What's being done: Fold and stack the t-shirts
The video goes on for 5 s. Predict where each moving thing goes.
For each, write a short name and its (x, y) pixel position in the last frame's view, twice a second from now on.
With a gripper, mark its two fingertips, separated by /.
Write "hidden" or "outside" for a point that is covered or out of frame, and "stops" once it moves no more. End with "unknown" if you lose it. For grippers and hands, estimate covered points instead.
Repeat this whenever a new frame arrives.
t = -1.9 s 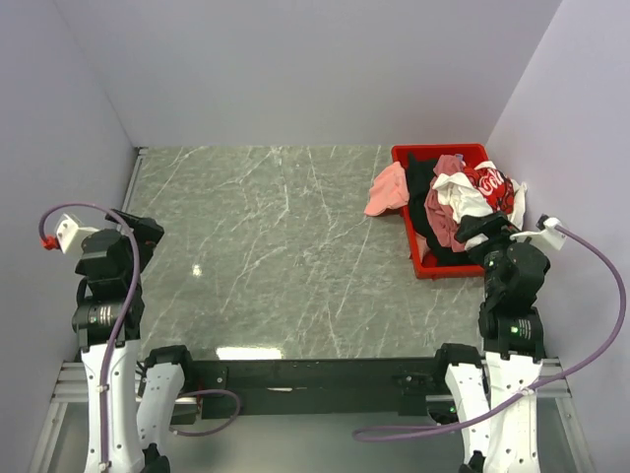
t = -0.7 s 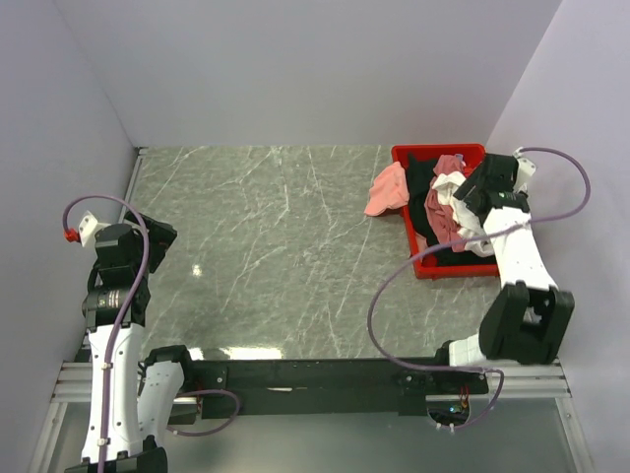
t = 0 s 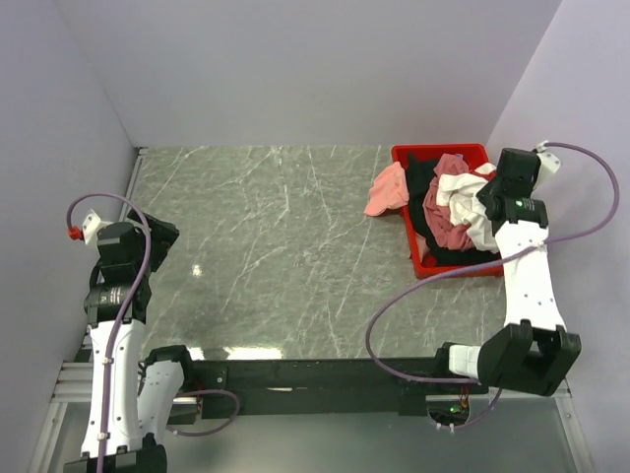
white t-shirt with red logo: (476, 204) (498, 180) (473, 153) (363, 160) (293, 234) (285, 253) (286, 253) (286, 252) (291, 240) (293, 203) (275, 224)
dusty pink t-shirt: (453, 204) (461, 208) (467, 210) (468, 209) stops
robot's left gripper: (150, 255)/(171, 225) (149, 255)/(170, 224) (151, 255)/(171, 225) (151, 255)/(171, 225) (151, 256)/(171, 226) (180, 270)/(199, 243) (223, 290)/(248, 269) (226, 290)/(242, 277) (231, 258)/(231, 258) (203, 187)/(203, 187) (135, 179)/(135, 179)
robot's right gripper: (493, 195)/(493, 195) (524, 146)/(524, 146) (502, 107)/(502, 107) (389, 106)/(389, 106) (314, 188)/(320, 186) (350, 236)/(375, 232) (336, 271)/(359, 270) (328, 264)/(348, 265) (345, 248)/(345, 248) (376, 177)/(376, 177) (406, 170)/(406, 170)

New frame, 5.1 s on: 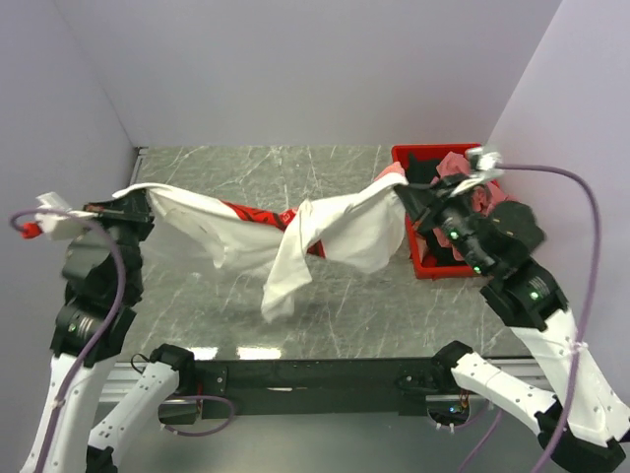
white t-shirt with red logo: (271, 236) (251, 253) (251, 253) (251, 253) (251, 253) (251, 253) (249, 253) (243, 256) (238, 256) (276, 232) (248, 225)
robot's left gripper: (142, 186)/(142, 186) (157, 206)/(176, 180) (230, 234)/(258, 217) (271, 266)/(302, 259) (278, 265)/(295, 261) (283, 265)/(284, 265) (261, 255)/(262, 255) (223, 266)/(224, 266) (215, 259)/(215, 258) (157, 169)/(157, 168) (48, 140)/(48, 140)
robot's right gripper: (394, 183)/(394, 183) (321, 230)/(340, 229) (354, 233)/(383, 236) (363, 245)/(393, 249) (362, 247)/(391, 250) (363, 247)/(391, 250) (359, 253)/(386, 254) (345, 270)/(369, 269) (351, 272)/(351, 272) (399, 177)/(399, 177) (477, 154)/(477, 154)

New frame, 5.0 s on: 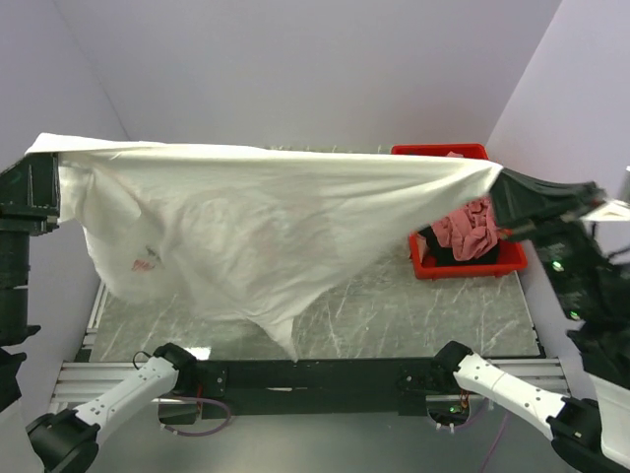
white t-shirt with red logo: (246, 225) (272, 236) (261, 229) (252, 219) (252, 219) (252, 219) (253, 219) (255, 220) (256, 220) (256, 220) (255, 226)
robot's left gripper: (46, 137)/(46, 136) (105, 85)/(105, 84) (197, 174)/(226, 166) (186, 196)/(215, 179) (183, 275)/(207, 250) (192, 286)/(214, 261) (185, 289)/(205, 262) (184, 281)/(205, 256) (166, 271)/(184, 241) (196, 238)/(215, 213) (198, 264)/(219, 239)
robot's right gripper: (483, 155)/(483, 155) (437, 152)/(437, 152) (360, 196)/(383, 199) (340, 201)/(364, 203) (331, 226)/(355, 227) (286, 253)/(309, 250) (309, 253)/(332, 254) (318, 248)/(341, 250) (330, 242)/(357, 243) (333, 226)/(361, 226) (343, 261)/(371, 262)

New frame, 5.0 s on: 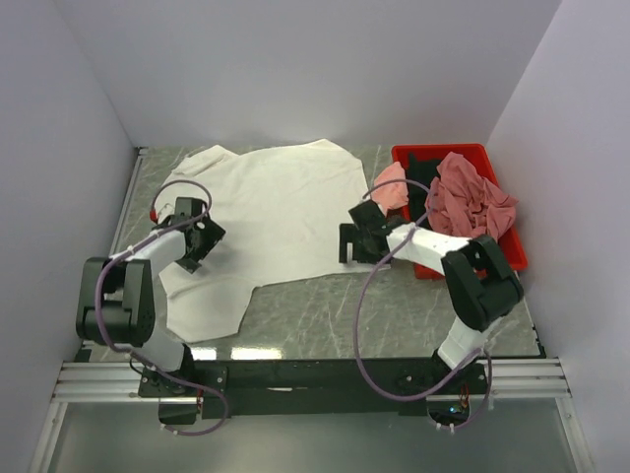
white t-shirt with red logo: (255, 227) (254, 247) (255, 252) stops
robot's left gripper: (198, 264)/(219, 239) (187, 298)/(207, 271) (182, 242)/(203, 214) (204, 221)/(225, 199) (204, 231)/(227, 211) (204, 231)/(227, 211) (204, 231)/(227, 211) (203, 236)/(226, 215) stops
robot's right gripper: (343, 261)/(371, 262) (331, 317)/(360, 314) (330, 244)/(360, 247) (319, 178)/(346, 179) (345, 169)/(369, 169) (344, 186)/(367, 189) (352, 193)/(353, 194) (333, 199)/(334, 199) (294, 233)/(308, 224) (296, 203)/(319, 196) (290, 209)/(311, 206)

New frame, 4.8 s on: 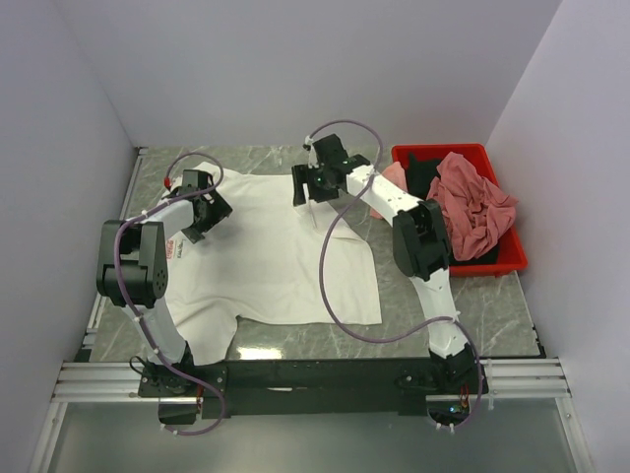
robot's left gripper: (203, 236)/(226, 217) (203, 236)/(227, 217) (203, 236)/(227, 217) (203, 236)/(226, 217) (204, 236)/(227, 217) (205, 232)/(229, 214) (206, 226)/(230, 208) (178, 190)/(199, 169) (163, 181)/(184, 164) (176, 179)/(187, 171) (185, 174)/(185, 174)
robot's right gripper: (294, 205)/(315, 201) (291, 212)/(311, 210) (297, 211)/(304, 210) (303, 208)/(303, 208) (329, 190)/(329, 190) (357, 166)/(357, 166) (348, 162)/(370, 163) (314, 211)/(336, 209) (323, 228)/(345, 228) stops

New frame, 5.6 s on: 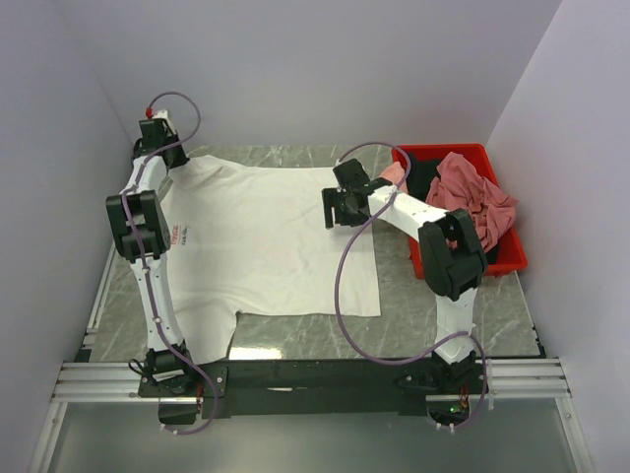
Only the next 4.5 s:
white t-shirt with red logo: (257, 246) (257, 246) (257, 246) (257, 246) (257, 246) (257, 247) (258, 249) (261, 258) (266, 272) (268, 276)
robot's left gripper: (186, 159)/(187, 159) (172, 163)/(199, 154) (156, 180)/(179, 165) (169, 184)/(185, 173) (181, 178)/(182, 177) (178, 180)/(179, 179) (181, 189)/(182, 189) (188, 220)/(188, 219) (191, 221)/(192, 220) (199, 189)/(199, 189)
robot's right gripper: (328, 226)/(350, 225) (329, 226)/(351, 224) (329, 228)/(351, 226) (329, 228)/(352, 226) (330, 228)/(352, 226) (330, 229)/(352, 226) (333, 248)/(355, 247) (348, 283)/(370, 284) (356, 310)/(380, 310) (353, 307)/(376, 305)

